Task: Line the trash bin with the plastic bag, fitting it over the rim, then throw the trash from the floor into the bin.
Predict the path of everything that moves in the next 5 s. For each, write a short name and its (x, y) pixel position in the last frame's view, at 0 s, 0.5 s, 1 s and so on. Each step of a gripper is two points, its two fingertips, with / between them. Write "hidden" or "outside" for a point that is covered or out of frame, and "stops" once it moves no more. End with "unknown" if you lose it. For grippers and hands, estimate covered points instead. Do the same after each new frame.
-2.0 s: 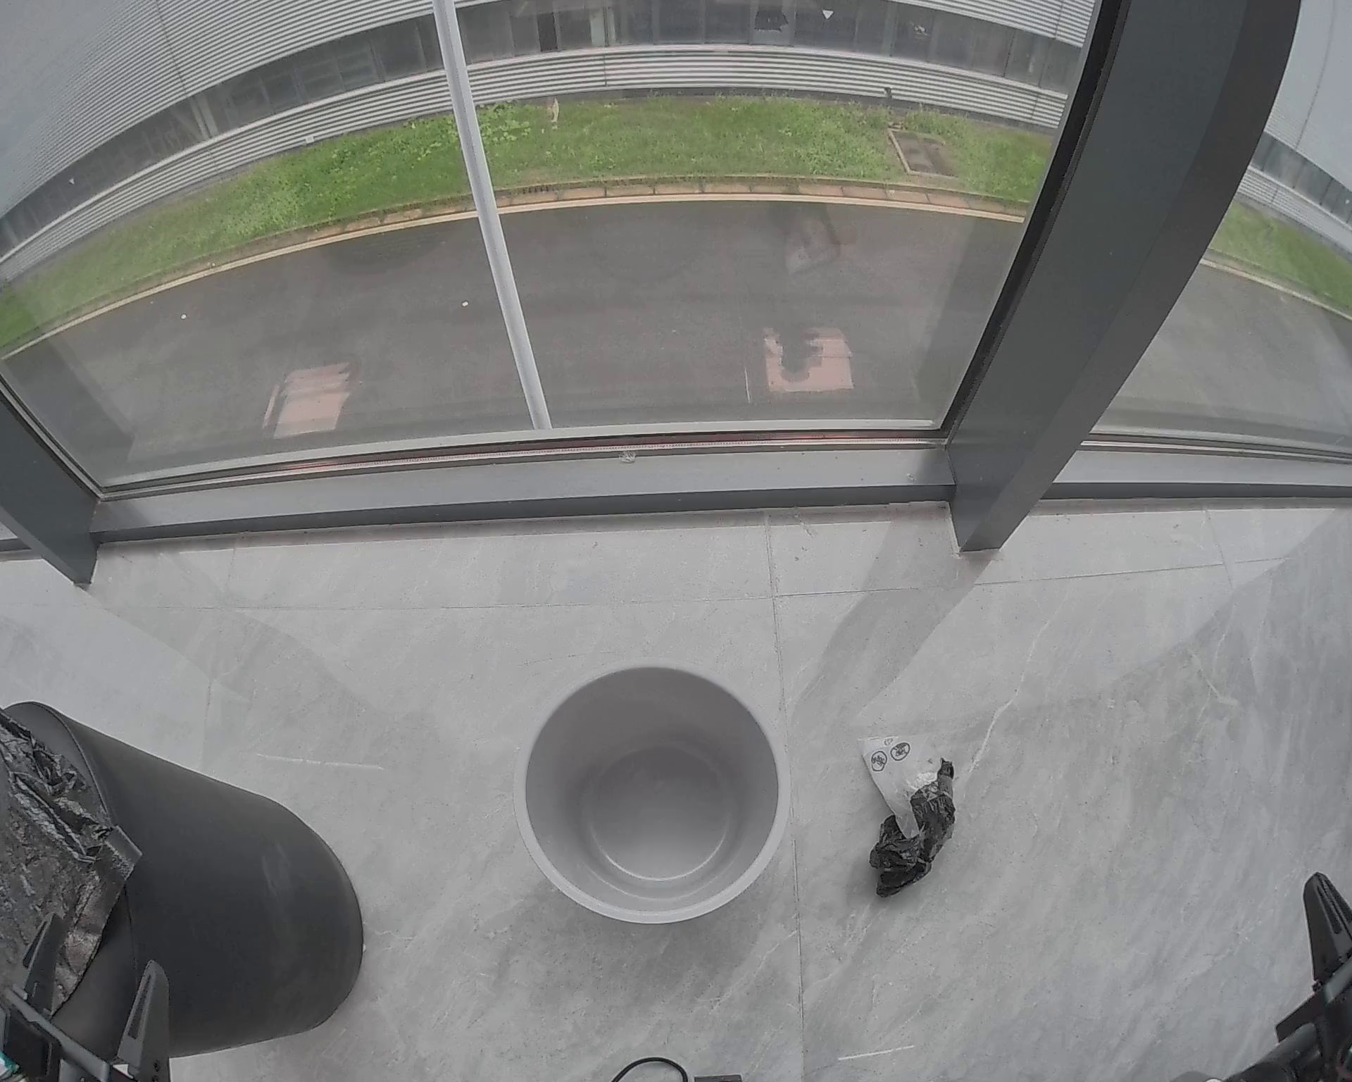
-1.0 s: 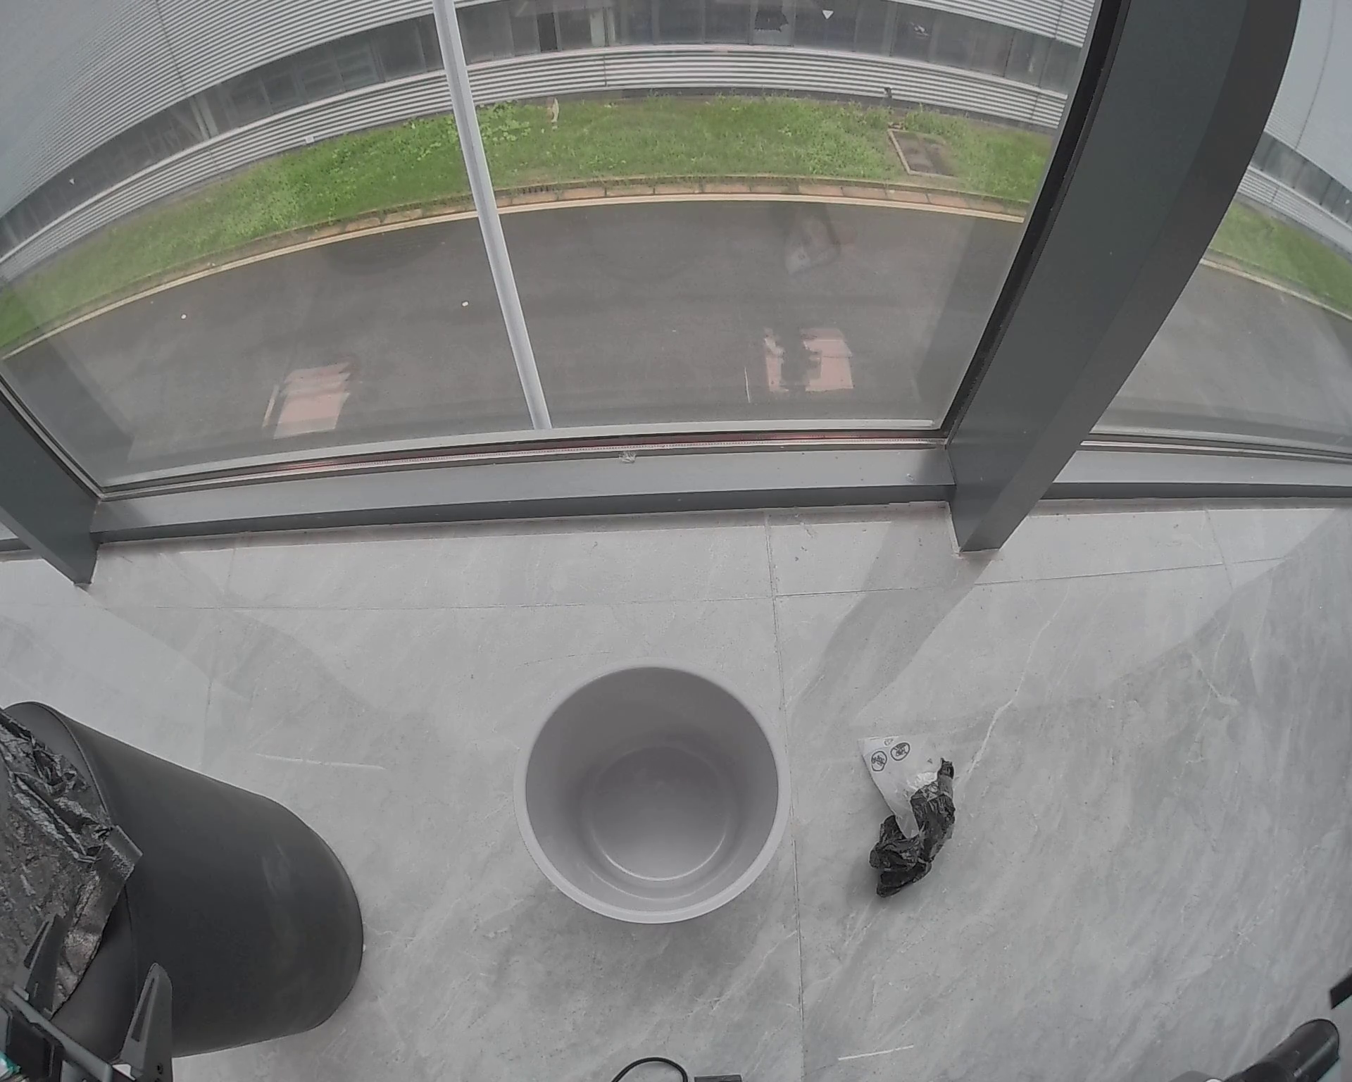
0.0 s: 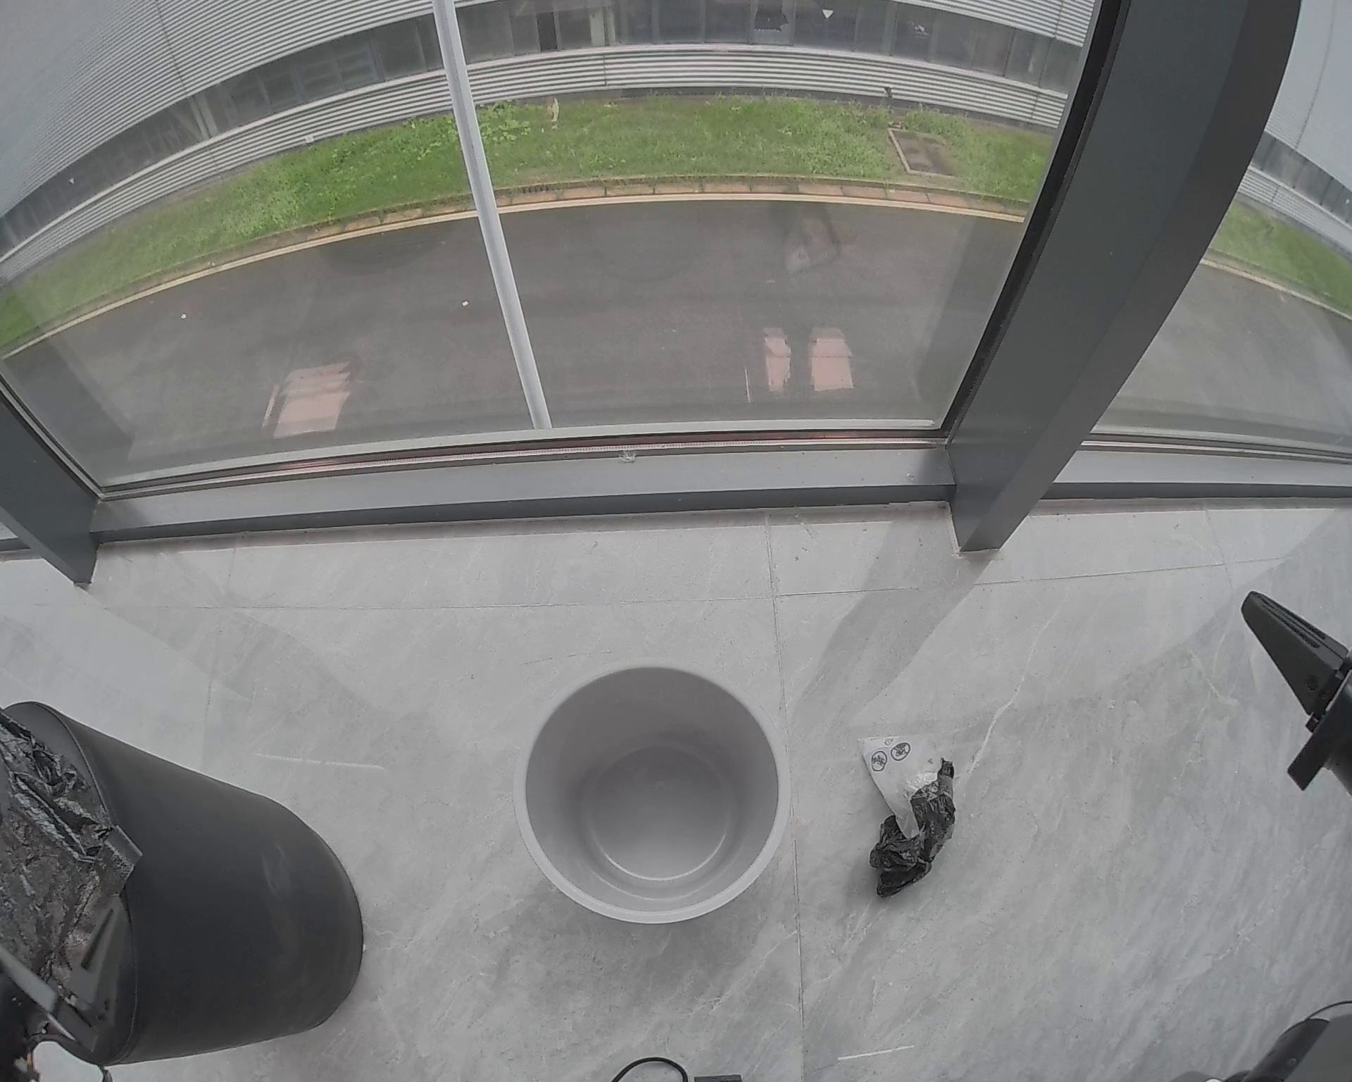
black plastic bag: (47, 858) (47, 858) (47, 858) (47, 858) (47, 858) (47, 858) (43, 865) (44, 868) (113, 841) (270, 766) (414, 698)
robot's left gripper: (4, 814)/(116, 900) (15, 828)/(120, 920) (36, 808)/(139, 894) (47, 802)/(147, 887) (40, 786)/(137, 864) (33, 791)/(131, 866) (64, 821)/(92, 842) (84, 838)/(89, 840) (98, 712)/(102, 711) (205, 613)/(208, 610) (398, 693)/(400, 690)
robot's right gripper: (1253, 600)/(1256, 599) (1202, 622)/(1205, 620) (1198, 624)/(1201, 622) (1199, 624)/(1201, 622) (1199, 624)/(1202, 622) (1196, 628)/(1198, 627) (1194, 628)/(1197, 627) (1195, 630)/(1198, 629) (1187, 651)/(1189, 650) (1183, 662)/(1185, 661) (1164, 684)/(1167, 682)

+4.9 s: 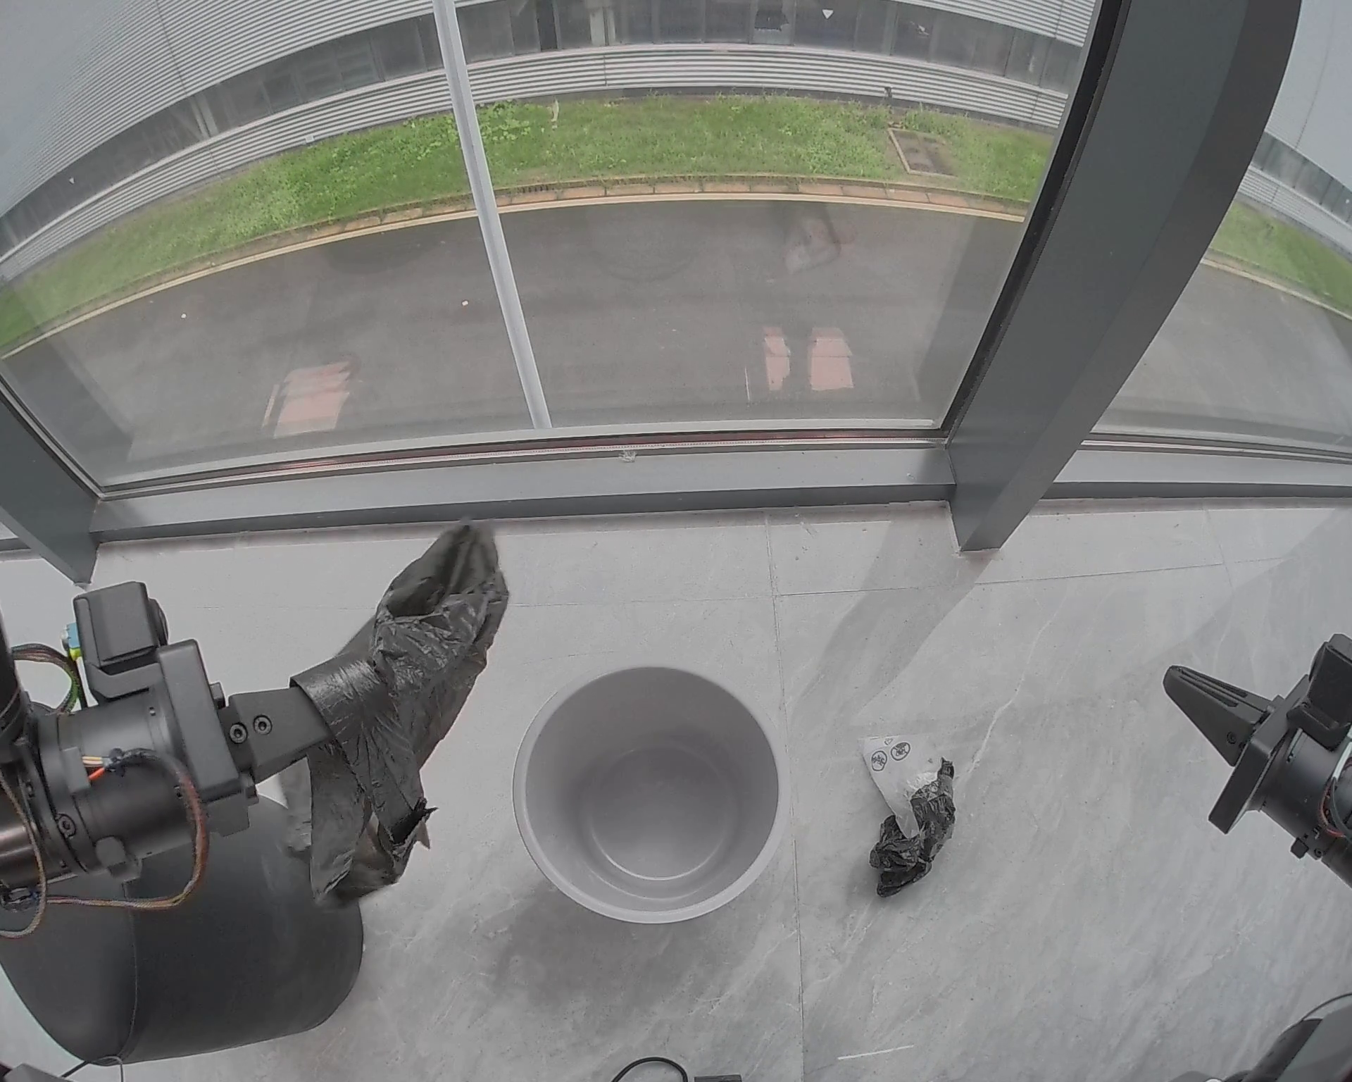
black plastic bag: (395, 706) (488, 667) (534, 561) (561, 506) (544, 472) (535, 468) (538, 467) (542, 473) (561, 567) (587, 728) (595, 836)
robot's left gripper: (397, 699)/(399, 696) (360, 607)/(360, 603) (396, 496)/(396, 490) (439, 392)/(441, 385) (458, 365)/(460, 358) (448, 353)/(451, 346) (442, 358)/(444, 350) (440, 358)/(441, 350) (423, 418)/(424, 411) (403, 557)/(405, 552) (413, 692)/(415, 689)
robot's right gripper: (1172, 676)/(1175, 674) (1122, 661)/(1125, 659) (834, 634)/(839, 632) (635, 792)/(659, 777) (566, 838)/(693, 763) (554, 780)/(679, 720) (545, 734)/(665, 681) (606, 717)/(611, 715) (664, 780)/(669, 778) (693, 929)/(696, 925) (705, 1003)/(707, 999)

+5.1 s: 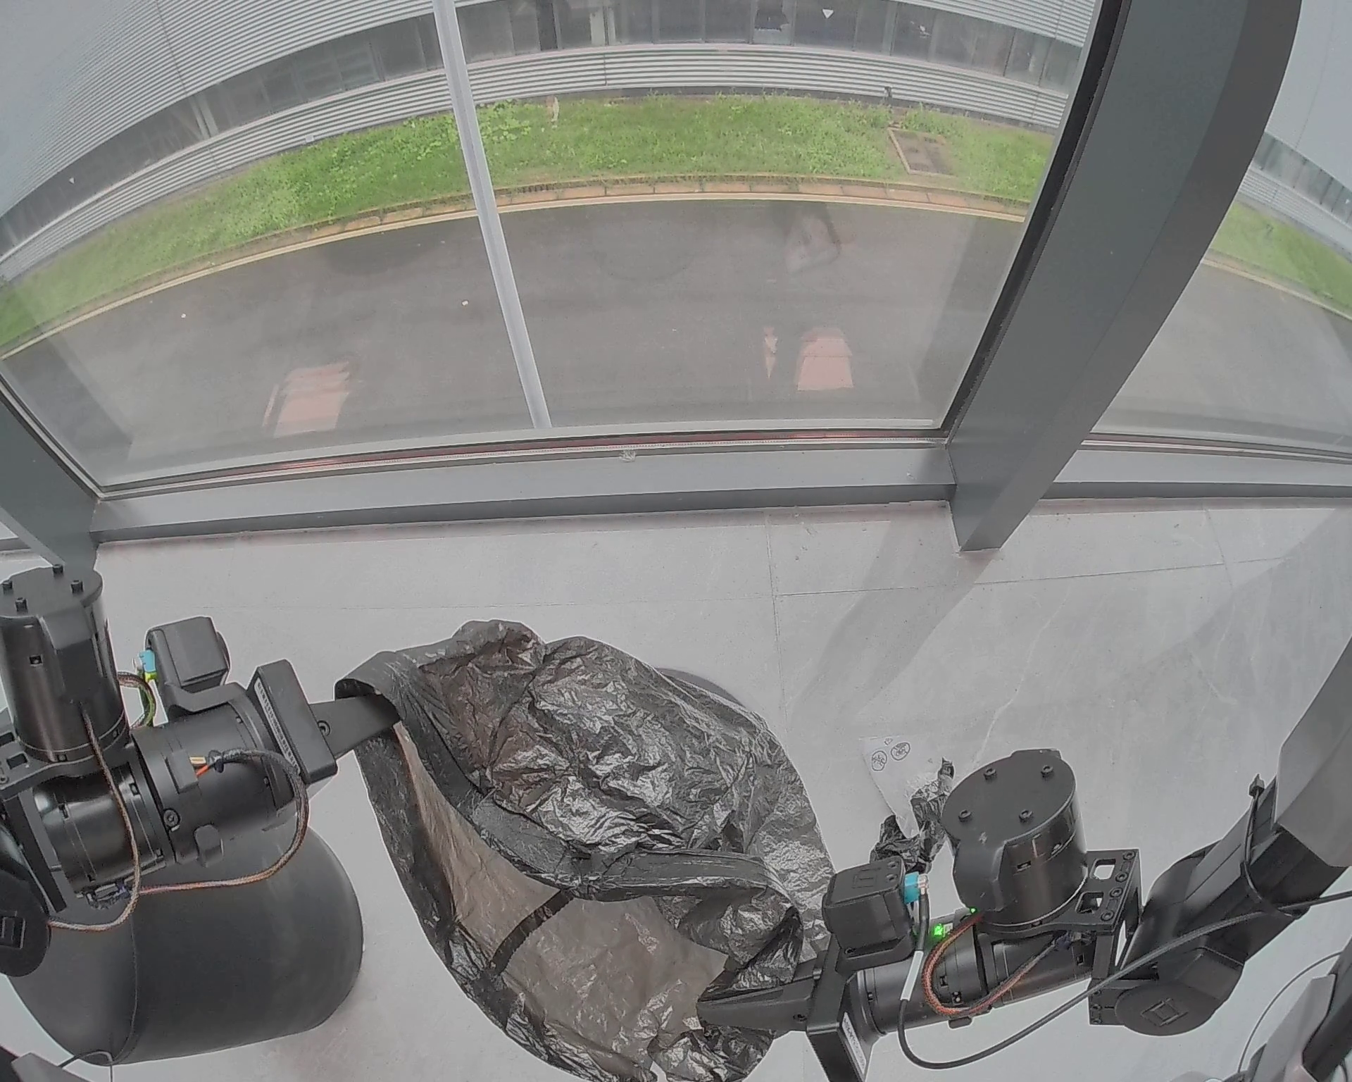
black plastic bag: (596, 854) (583, 833) (580, 851) (573, 861) (567, 838) (578, 799) (601, 779) (618, 771) (631, 789) (645, 811) (650, 813)
robot's left gripper: (412, 710)/(415, 707) (409, 732)/(411, 729) (406, 741)/(409, 739) (391, 759)/(394, 756) (400, 748)/(403, 745) (425, 726)/(428, 723) (469, 694)/(472, 691) (501, 680)/(504, 678) (512, 731)/(515, 729) (510, 765)/(513, 763) (512, 770)/(516, 768)
robot's right gripper: (704, 1009)/(706, 1005) (685, 978)/(687, 975) (664, 1007)/(667, 1003) (648, 1034)/(650, 1030) (655, 956)/(657, 953) (656, 868)/(658, 866) (693, 801)/(695, 799) (696, 782)/(698, 781) (741, 822)/(743, 821) (797, 831)/(800, 829) (817, 824)/(820, 822)

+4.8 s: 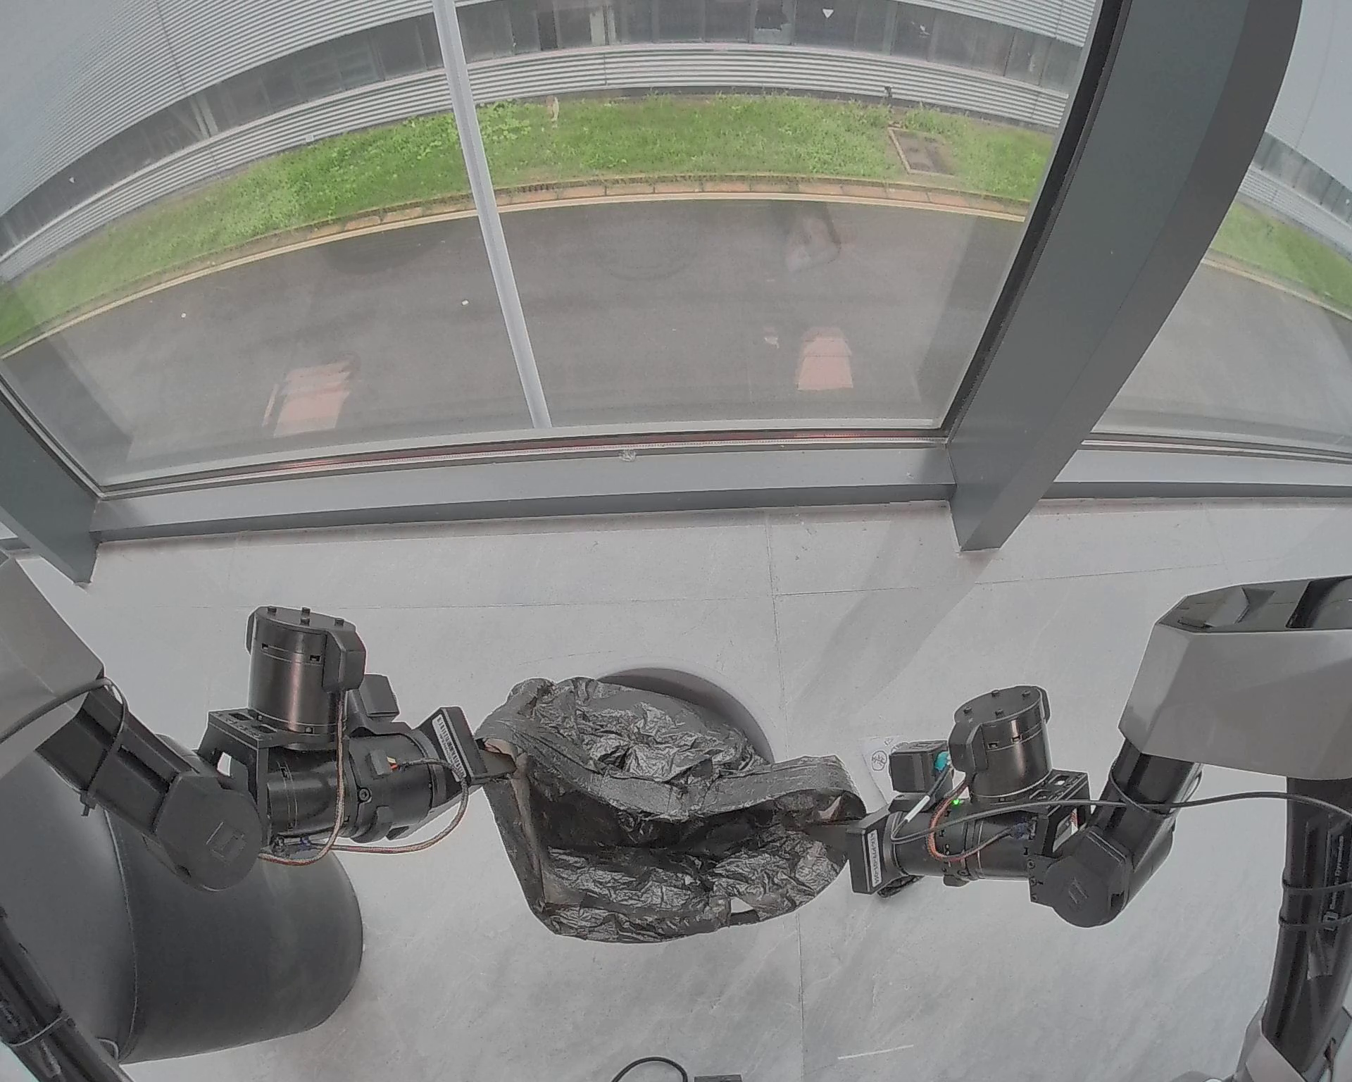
black plastic bag: (653, 814) (646, 811) (645, 811) (644, 810) (643, 809) (642, 807) (643, 800) (643, 792) (645, 785) stops
robot's left gripper: (511, 770)/(515, 768) (514, 771)/(517, 769) (515, 769)/(518, 767) (513, 766)/(516, 764) (512, 762)/(515, 760) (511, 759)/(515, 757) (509, 749)/(513, 747) (483, 747)/(487, 746) (493, 767)/(497, 766) (508, 760)/(511, 759) (519, 757)/(522, 756)
robot's right gripper: (813, 829)/(816, 828) (795, 853)/(859, 819) (762, 820)/(845, 769) (626, 797)/(720, 719) (605, 809)/(695, 733) (647, 753)/(743, 686) (674, 675)/(776, 617) (670, 646)/(772, 595) (677, 635)/(776, 588) (685, 629)/(781, 586) (698, 624)/(791, 586)

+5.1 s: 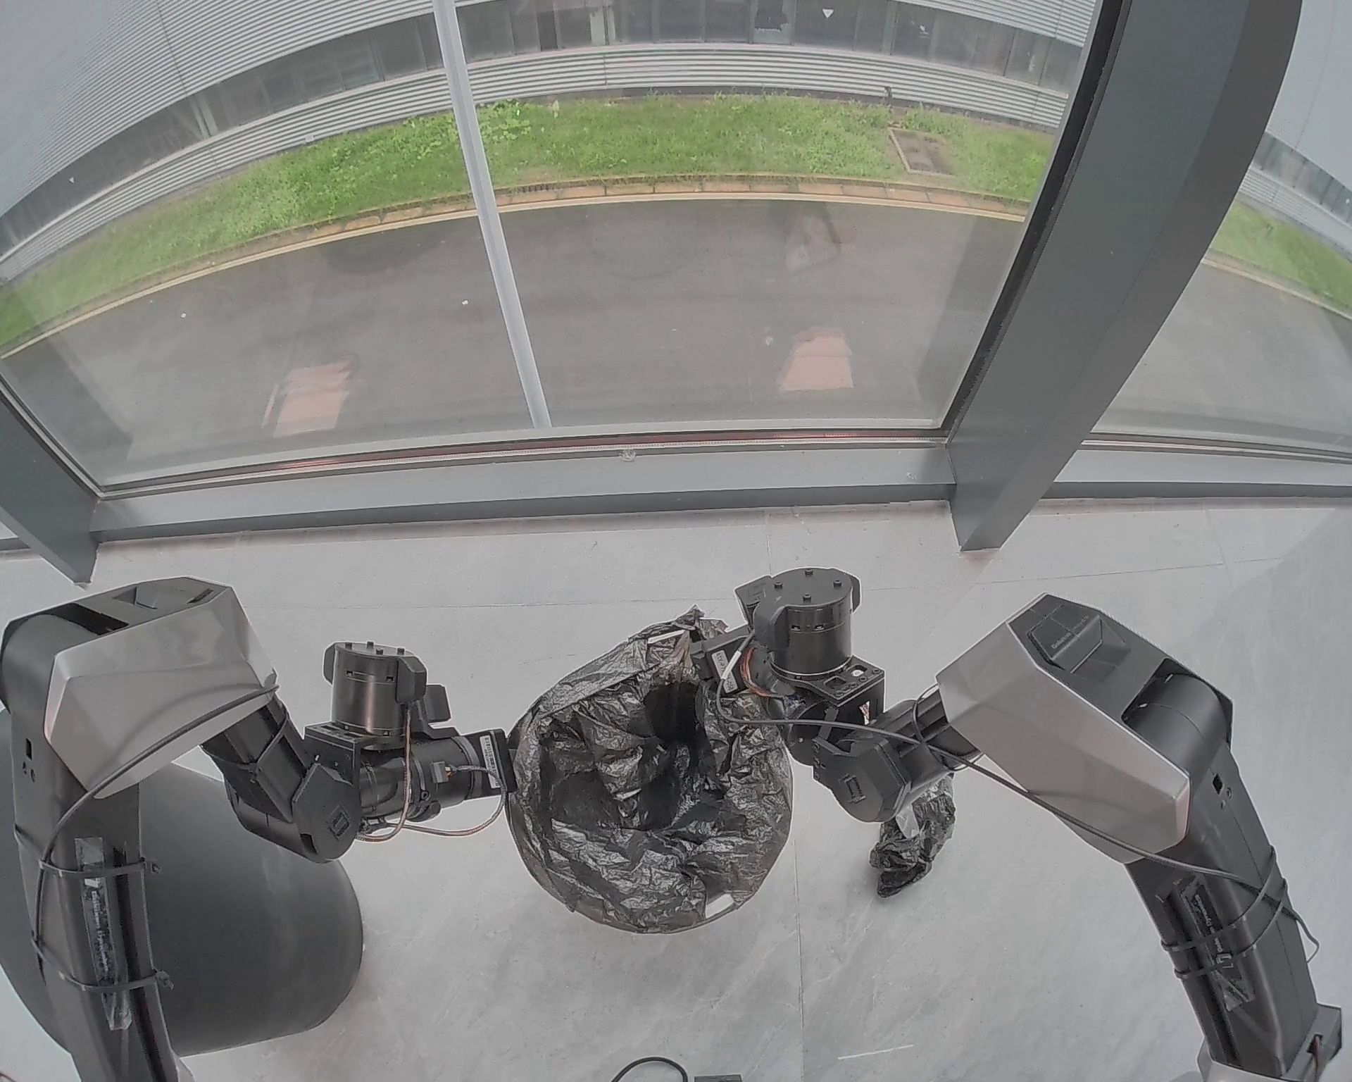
black plastic bag: (653, 782) (659, 795) (698, 802) (710, 811) (694, 815) (680, 815) stops
round gray trash bin: (653, 799) (659, 811) (698, 818) (710, 828) (694, 827) (680, 822) stops
robot's left gripper: (521, 760)/(525, 760) (527, 778)/(531, 778) (500, 793)/(581, 781) (495, 795)/(579, 784) (491, 790)/(574, 778) (486, 783)/(570, 764) (470, 775)/(553, 747) (447, 790)/(529, 763) (448, 796)/(531, 770) (437, 788)/(519, 763) (304, 785)/(393, 774)
robot's right gripper: (701, 626)/(793, 587) (698, 634)/(791, 595) (700, 630)/(794, 591) (685, 657)/(781, 613) (689, 646)/(786, 602) (699, 675)/(797, 632) (712, 714)/(814, 670) (737, 754)/(833, 712) (772, 764)/(864, 726) (756, 752)/(858, 710) (863, 702)/(955, 672)

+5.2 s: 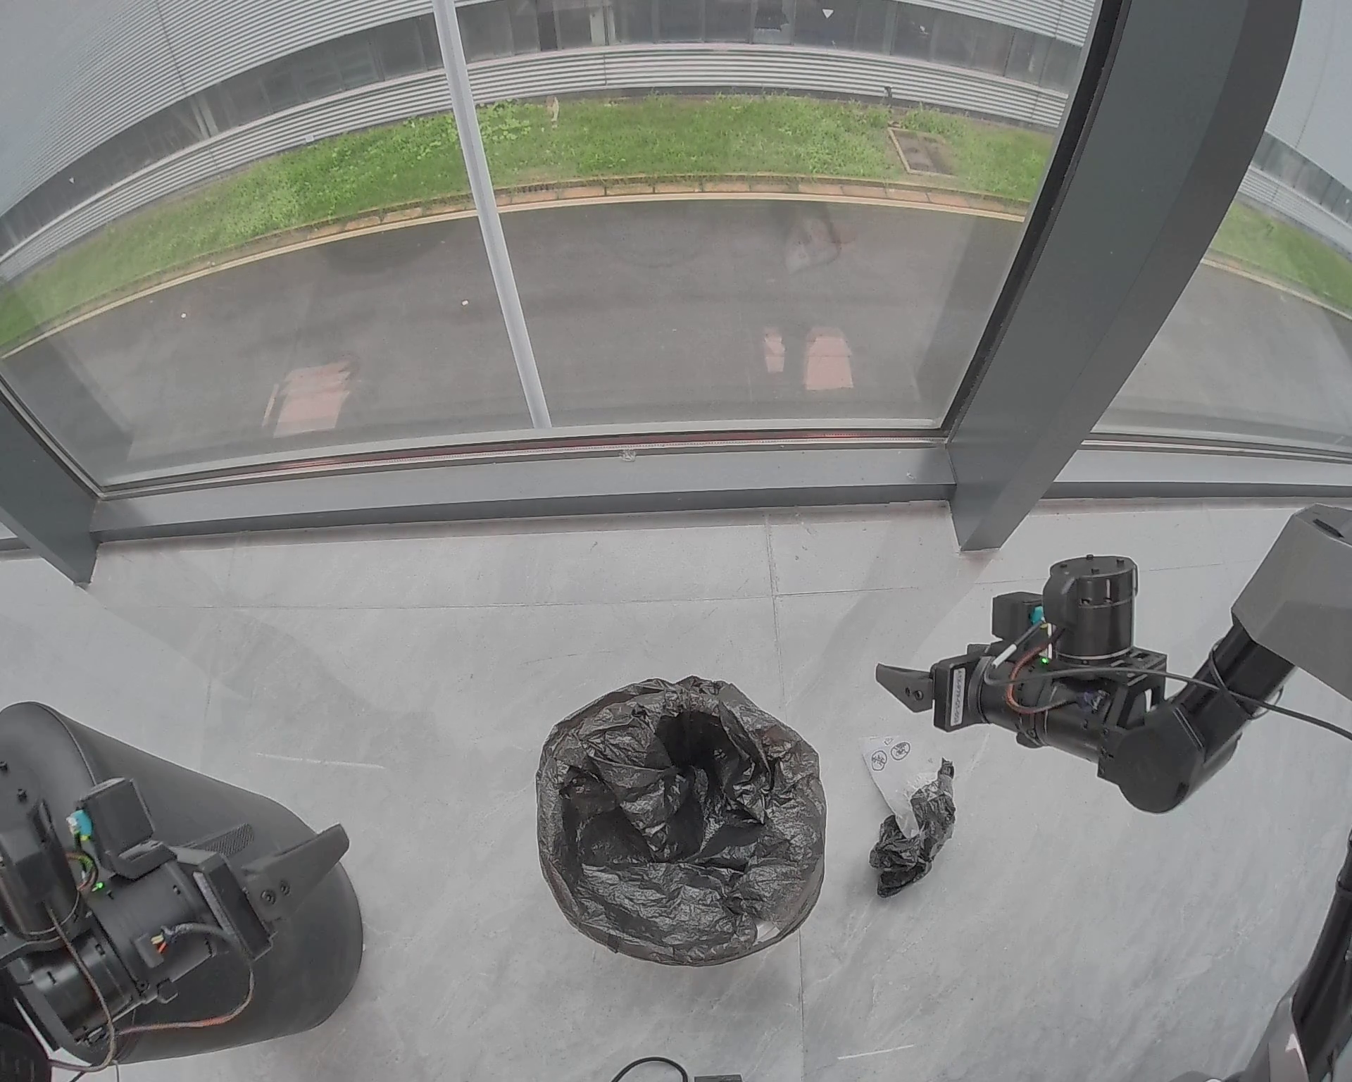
crumpled black and white plastic trash: (910, 814) (910, 814) (910, 814) (905, 843) (895, 893) (905, 922) (925, 930) (934, 840) (932, 696) (851, 658) (756, 729)
robot's left gripper: (261, 836)/(347, 838) (206, 896)/(280, 915) (187, 948)/(254, 980) (175, 958)/(237, 997) (182, 964)/(243, 1007) (180, 965)/(241, 1008) (184, 969)/(244, 1016) (179, 967)/(237, 1015) (99, 923)/(174, 984) (51, 904)/(148, 964) (50, 919)/(144, 958)
robot's right gripper: (882, 671)/(967, 652) (856, 607)/(935, 602) (854, 665)/(927, 657) (868, 803)/(941, 791) (890, 874)/(963, 864) (912, 924)/(977, 911) (958, 950)/(961, 949) (966, 867)/(970, 867) (1002, 691)/(1006, 691) (904, 648)/(909, 647) (773, 761)/(778, 757)

